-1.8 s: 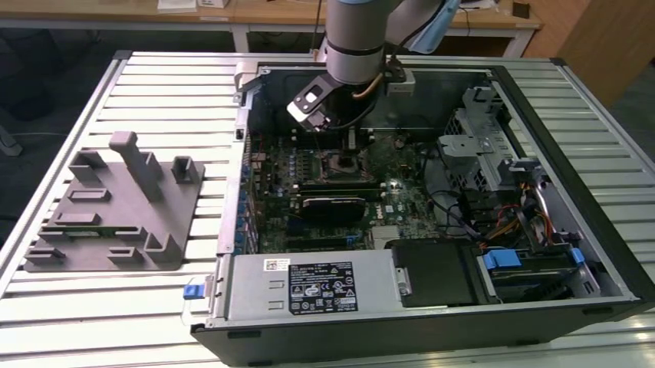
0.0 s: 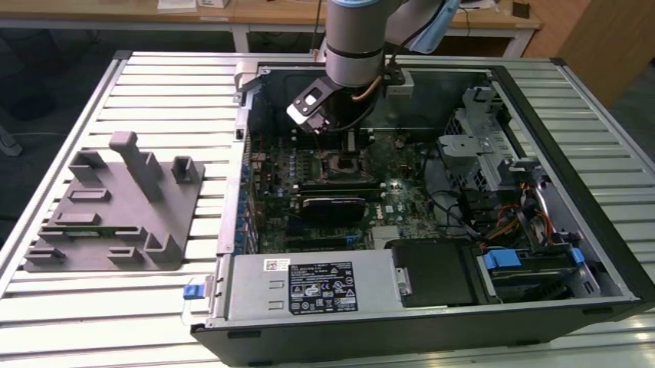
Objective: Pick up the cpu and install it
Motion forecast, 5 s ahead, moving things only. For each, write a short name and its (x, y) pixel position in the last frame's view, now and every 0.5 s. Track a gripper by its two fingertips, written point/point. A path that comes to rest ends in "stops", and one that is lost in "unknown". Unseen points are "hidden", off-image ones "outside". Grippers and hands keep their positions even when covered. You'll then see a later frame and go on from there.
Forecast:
gripper: (344, 166)/(344, 166) (344, 165)/(344, 165) (344, 163)/(344, 163) (344, 162)/(344, 161) (344, 159)/(344, 158) (345, 153)/(345, 153) (346, 147)/(346, 147) (347, 140)/(347, 140) (347, 136)/(347, 135) stops

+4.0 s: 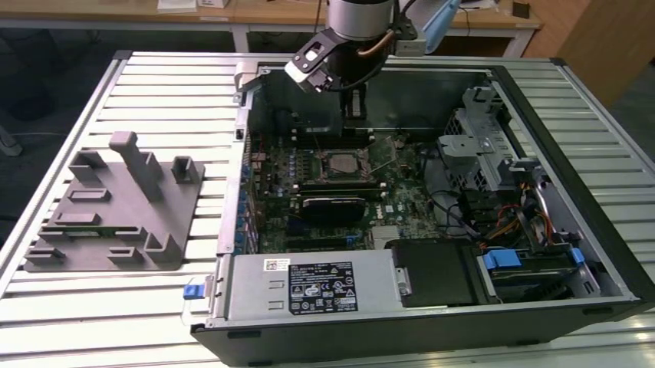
gripper: (347, 136)/(347, 135) (347, 135)/(347, 135) (347, 135)/(347, 135) (347, 135)/(347, 135) (350, 135)/(350, 135) (354, 135)/(354, 135) (358, 135)/(358, 135) (362, 135)/(362, 135) (366, 135)/(366, 135) (373, 135)/(373, 135) (379, 135)/(379, 135)

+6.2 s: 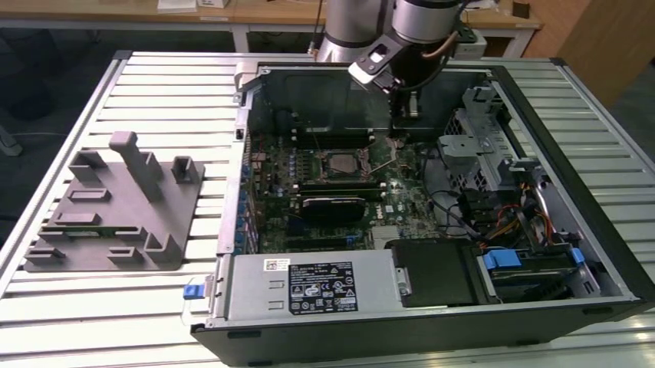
metal CPU socket retention lever: (383, 152) (383, 152) (383, 152) (383, 152) (383, 152) (383, 152) (382, 152) (381, 151) (376, 148) (369, 146) (361, 146)
gripper: (395, 136)/(395, 136) (403, 137)/(403, 136) (406, 138)/(406, 138) (406, 142)/(406, 141) (405, 145)/(405, 145) (404, 148)/(404, 147) (403, 148)/(403, 148) (396, 148)/(396, 148) (386, 148)/(386, 148) (375, 148)/(375, 148) (364, 148)/(364, 148)

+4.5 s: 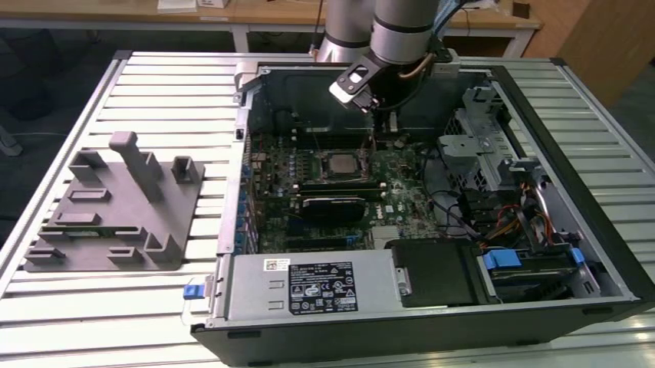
metal CPU socket retention lever: (369, 146) (361, 146) (353, 147) stops
gripper: (375, 148)/(375, 148) (364, 148)/(364, 148) (354, 149)/(354, 148) (353, 149)/(353, 148) (352, 150)/(352, 150) stops

